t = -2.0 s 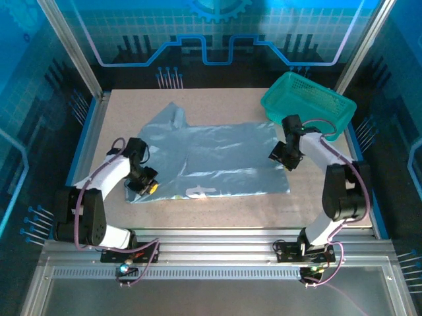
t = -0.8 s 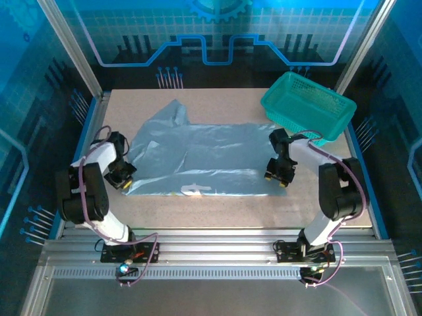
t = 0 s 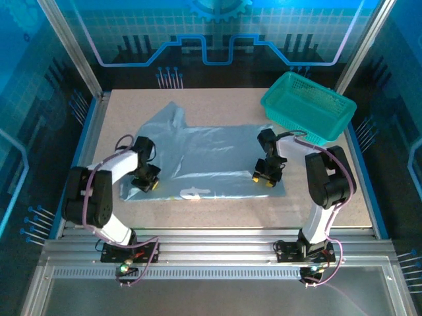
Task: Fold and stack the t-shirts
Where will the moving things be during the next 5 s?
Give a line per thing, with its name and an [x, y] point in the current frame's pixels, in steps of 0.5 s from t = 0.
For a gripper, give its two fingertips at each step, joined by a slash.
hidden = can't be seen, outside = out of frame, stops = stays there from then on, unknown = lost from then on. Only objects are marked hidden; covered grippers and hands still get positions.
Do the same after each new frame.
light blue t-shirt: [200, 158] [193, 170] stops
robot's left gripper: [153, 187]/[153, 187] [140, 193]/[141, 192] [151, 125]/[157, 119] [159, 115]/[166, 109] [160, 115]/[166, 109] [158, 115]/[165, 109] [154, 120]/[162, 112] [153, 118]/[160, 109] [150, 114]/[159, 107] [159, 121]/[167, 114] [160, 125]/[161, 125]
robot's right gripper: [257, 181]/[266, 185] [255, 190]/[265, 194] [263, 133]/[271, 137] [265, 132]/[273, 135] [273, 126]/[281, 129] [278, 121]/[287, 125] [262, 130]/[272, 135] [266, 136]/[269, 138] [266, 137]/[267, 137] stops

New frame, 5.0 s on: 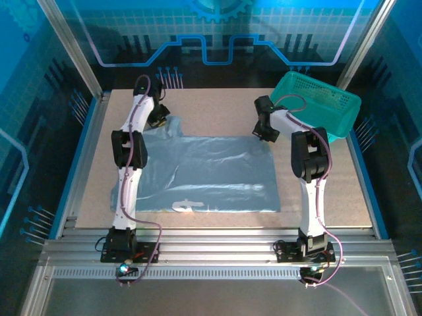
light blue t-shirt: [193, 170] [194, 171] [195, 172] [195, 177] [196, 183] [196, 187] stops
robot's left gripper: [160, 125]/[161, 125] [155, 115]/[155, 115] [151, 125]/[152, 125] [134, 144]/[135, 144] [119, 168]/[119, 168] [118, 182]/[118, 182] [120, 198]/[122, 195] [136, 176]/[141, 169] [160, 168]/[165, 164] [173, 173]/[178, 170] [187, 180]/[191, 178]
robot's right gripper: [265, 137]/[265, 138] [264, 132]/[264, 132] [266, 136]/[266, 136] [269, 140]/[269, 140] [274, 162]/[274, 162] [275, 170]/[275, 170] [273, 172]/[281, 175] [269, 172]/[279, 178] [270, 176]/[276, 182] [275, 190]/[278, 192] [278, 184]/[281, 187]

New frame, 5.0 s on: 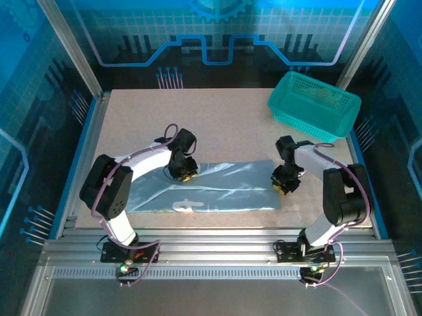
light blue t-shirt: [196, 187] [196, 188] [203, 183] [210, 178] [214, 174] stops
robot's left gripper: [188, 178]/[193, 176] [182, 188]/[185, 186] [155, 168]/[158, 165] [169, 162]/[173, 159] [151, 165]/[158, 159] [141, 176]/[147, 171] [156, 160]/[163, 155] [171, 164]/[178, 160] [171, 166]/[175, 165] [174, 166]/[174, 166] [179, 181]/[179, 181]
robot's right gripper: [278, 189]/[281, 192] [254, 171]/[258, 173] [247, 172]/[251, 174] [262, 165]/[265, 167] [259, 151]/[267, 154] [239, 156]/[248, 158] [238, 156]/[246, 159] [224, 149]/[234, 152] [224, 147]/[233, 151] [225, 148]/[234, 152] [226, 150]/[236, 154]

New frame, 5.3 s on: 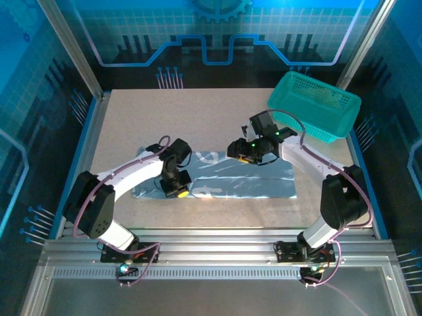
robot's left gripper: [184, 194]/[184, 194] [175, 195]/[183, 190] [142, 178]/[149, 173] [146, 182]/[148, 180] [148, 179]/[148, 179] [147, 184]/[147, 184] [146, 187]/[149, 184] [147, 190]/[152, 184] [152, 187]/[152, 186] [149, 169]/[149, 169] [148, 164]/[148, 163]

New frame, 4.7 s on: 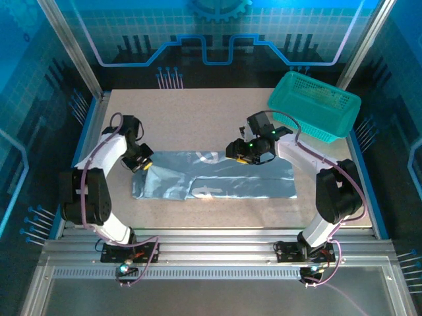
light blue t-shirt: [214, 174] [214, 174] [214, 174] [214, 174] [213, 171] [217, 167] [234, 155] [228, 153] stops
robot's left gripper: [148, 166]/[148, 166] [148, 161]/[148, 161] [138, 158]/[145, 154] [149, 172]/[150, 171] [161, 156]/[163, 154] [177, 164]/[178, 163] [205, 125]/[207, 123] [219, 115]/[221, 111] [203, 123]/[209, 116] [194, 215]/[204, 211] [204, 207]/[205, 207]
robot's right gripper: [227, 156]/[237, 160] [227, 157]/[237, 160] [228, 159]/[238, 162] [225, 155]/[233, 158] [250, 157]/[259, 161] [256, 169]/[265, 172] [250, 180]/[259, 186] [221, 184]/[230, 191] [240, 162]/[251, 170] [250, 202]/[263, 206] [245, 206]/[257, 210]

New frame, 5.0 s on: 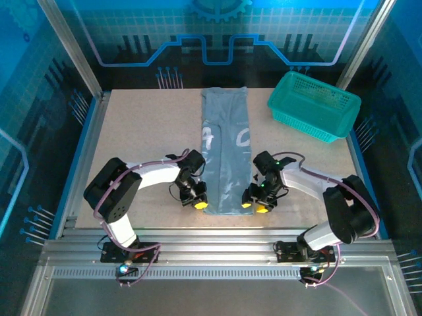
light blue t-shirt: [226, 152] [226, 152] [224, 159] [224, 145] [224, 137] [224, 136] [224, 136] [224, 136] [222, 147] [218, 166] [216, 177]
robot's left gripper: [204, 207]/[205, 207] [205, 206]/[205, 206] [203, 214]/[203, 214] [202, 178]/[202, 178] [203, 146]/[203, 146] [195, 151]/[203, 143] [196, 179]/[203, 170] [204, 169]/[206, 166] [202, 170]/[202, 170] [200, 208]/[200, 208] [193, 200]/[193, 199]
robot's right gripper: [245, 206]/[257, 210] [250, 210]/[251, 211] [251, 214]/[252, 214] [248, 179]/[248, 179] [245, 148]/[245, 148] [244, 142]/[258, 149] [245, 172]/[258, 180] [244, 175]/[253, 181] [246, 168]/[246, 168] [249, 200]/[250, 200] [239, 180]/[239, 180]

